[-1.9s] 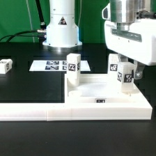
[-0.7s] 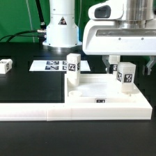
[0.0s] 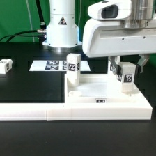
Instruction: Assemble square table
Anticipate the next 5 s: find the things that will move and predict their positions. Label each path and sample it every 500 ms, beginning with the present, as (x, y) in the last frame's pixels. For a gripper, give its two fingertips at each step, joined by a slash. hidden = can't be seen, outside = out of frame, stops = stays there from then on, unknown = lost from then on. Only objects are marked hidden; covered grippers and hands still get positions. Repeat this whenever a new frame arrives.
gripper: (120, 74)/(136, 72) (121, 74)/(133, 73) (120, 73)/(133, 75) (119, 73)/(130, 76) (120, 73)/(127, 77) (121, 71)/(128, 78) (119, 72)/(138, 79) (117, 74)/(145, 78) (116, 76)/(146, 76) (113, 77)/(142, 76) (120, 77)/(133, 76)

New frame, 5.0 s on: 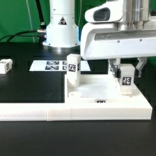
gripper: (120, 77)/(133, 76) (118, 77)/(132, 78) (118, 76)/(129, 79) (121, 75)/(126, 79) (123, 76)/(124, 80) (124, 74)/(130, 82) (122, 74)/(142, 81) (118, 76)/(145, 80) (113, 78)/(143, 78) (121, 78)/(134, 78) (119, 78)/(132, 79)

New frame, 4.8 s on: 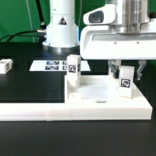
gripper: (120, 78)/(134, 78) (121, 78)/(133, 80) (125, 77)/(132, 80) (126, 76)/(130, 81) (120, 75)/(138, 82) (115, 76)/(142, 80) (114, 77)/(143, 78) (111, 78)/(140, 78) (119, 78)/(132, 78) (119, 78)/(131, 79) (122, 77)/(130, 80)

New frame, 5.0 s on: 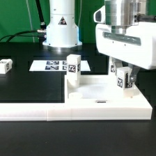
gripper: (122, 77)/(130, 80) (123, 77)/(127, 81) (119, 75)/(133, 83) (115, 76)/(141, 81) (114, 77)/(143, 79) (111, 79)/(140, 78) (117, 79)/(130, 79) (119, 79)/(132, 80) (122, 78)/(132, 81) (123, 78)/(130, 81) (117, 76)/(141, 82)

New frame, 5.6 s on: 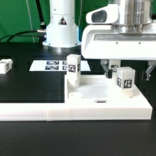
white table leg: (126, 82) (126, 82) (126, 82) (120, 82) (113, 82) (111, 83) stops
white square tabletop: (99, 91) (99, 91) (99, 91) (94, 90) (89, 89) (88, 90) stops
gripper: (113, 78)/(142, 79) (115, 79)/(138, 78) (120, 78)/(132, 78) (116, 78)/(129, 79) (105, 76)/(117, 79) (101, 73)/(123, 77) (89, 59)/(119, 62) (85, 58)/(114, 60) (60, 59)/(88, 61) (47, 60)/(75, 62) (11, 62)/(37, 64)

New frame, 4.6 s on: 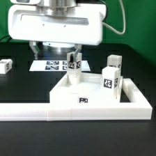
gripper: (43, 60)/(71, 62) (3, 62)/(29, 64) outside/(6, 64) outside/(0, 64) outside/(1, 63) outside/(1, 63) outside/(4, 62) outside/(5, 62) outside/(9, 64) outside/(10, 65) outside/(11, 65)

